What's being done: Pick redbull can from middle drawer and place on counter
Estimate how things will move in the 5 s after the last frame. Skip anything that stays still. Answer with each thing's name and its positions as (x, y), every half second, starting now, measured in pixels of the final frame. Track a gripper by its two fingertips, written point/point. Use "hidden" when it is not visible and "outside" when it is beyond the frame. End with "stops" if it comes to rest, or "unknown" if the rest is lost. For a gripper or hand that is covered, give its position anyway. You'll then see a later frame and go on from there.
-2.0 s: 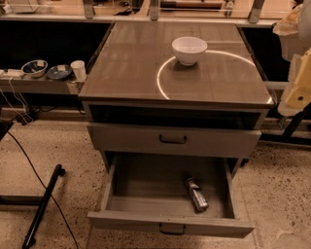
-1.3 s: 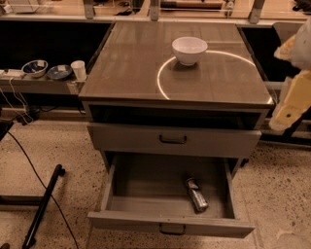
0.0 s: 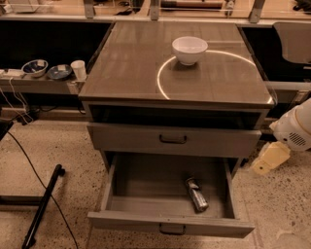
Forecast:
robot gripper with yellow fingers: (255, 170)/(272, 126) (250, 193)/(268, 149) (250, 198)/(260, 146) (232, 202)/(246, 154) (214, 205)/(231, 162) (198, 207)/(219, 168) (189, 208)/(211, 171) (187, 206)/(210, 173) (186, 207)/(210, 176) (183, 206)/(204, 180) (183, 200)/(195, 186)

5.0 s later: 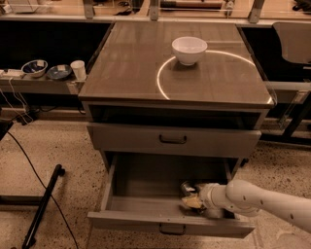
silver Red Bull can: (193, 197) (191, 198) (190, 197) (190, 198) (192, 197) (204, 188) (222, 175) (235, 141) (248, 107) (249, 83) (226, 79)
robot gripper with yellow fingers: (183, 200)/(195, 186) (186, 197)/(192, 187) (185, 196)/(190, 186) (185, 198)/(190, 187) (189, 196)/(193, 186) (202, 190)/(207, 178) (220, 179)/(225, 165) (230, 143)/(236, 128) (241, 107)/(246, 92) (241, 82)/(245, 67) (218, 79)/(222, 65)

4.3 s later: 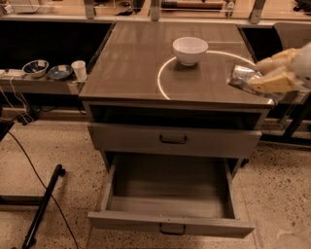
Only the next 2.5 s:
silver Red Bull can: (257, 84) (234, 80) (211, 76) (195, 74) stops
robot gripper with yellow fingers: (248, 83)/(253, 68) (226, 80)/(229, 66) (203, 76)/(206, 64) (188, 76)/(192, 60) (189, 80)/(197, 53) (190, 85)/(201, 45)

